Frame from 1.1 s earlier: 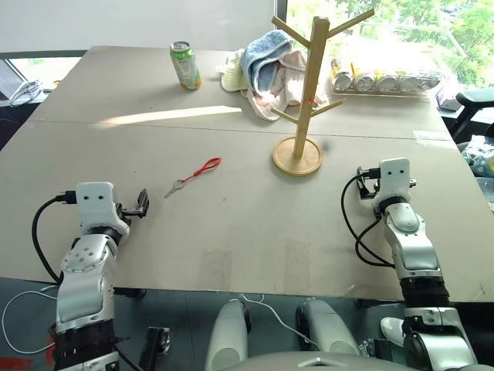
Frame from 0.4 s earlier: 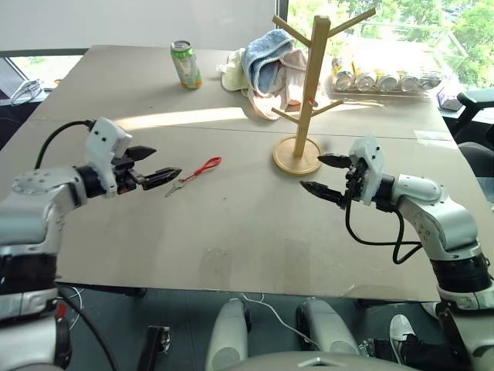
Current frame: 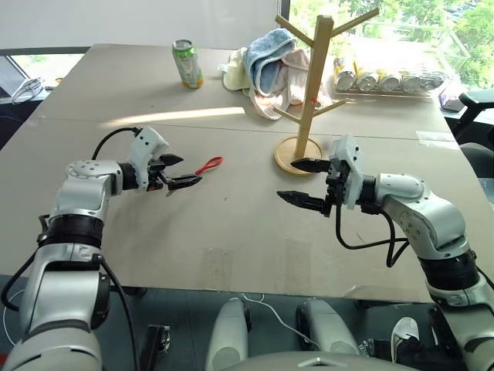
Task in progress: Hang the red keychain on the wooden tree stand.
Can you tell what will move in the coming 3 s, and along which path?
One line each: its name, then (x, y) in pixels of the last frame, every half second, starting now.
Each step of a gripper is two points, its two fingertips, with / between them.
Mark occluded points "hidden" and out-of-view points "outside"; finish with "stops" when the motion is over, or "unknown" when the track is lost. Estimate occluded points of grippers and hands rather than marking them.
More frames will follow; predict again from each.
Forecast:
red keychain with keys: (195, 175) (195, 175) (199, 171) (245, 138) (293, 107) (300, 111) (302, 113)
left gripper: (184, 159)/(202, 178) (198, 170)/(201, 176) (201, 170)/(203, 172) (238, 138)/(239, 142) (280, 107)/(282, 112) (288, 110)/(289, 115) (289, 110)/(290, 115)
right gripper: (276, 192)/(290, 163) (279, 188)/(296, 160) (285, 185)/(303, 158) (302, 165)/(326, 138) (321, 139)/(353, 113) (321, 137)/(356, 111) (320, 136)/(357, 111)

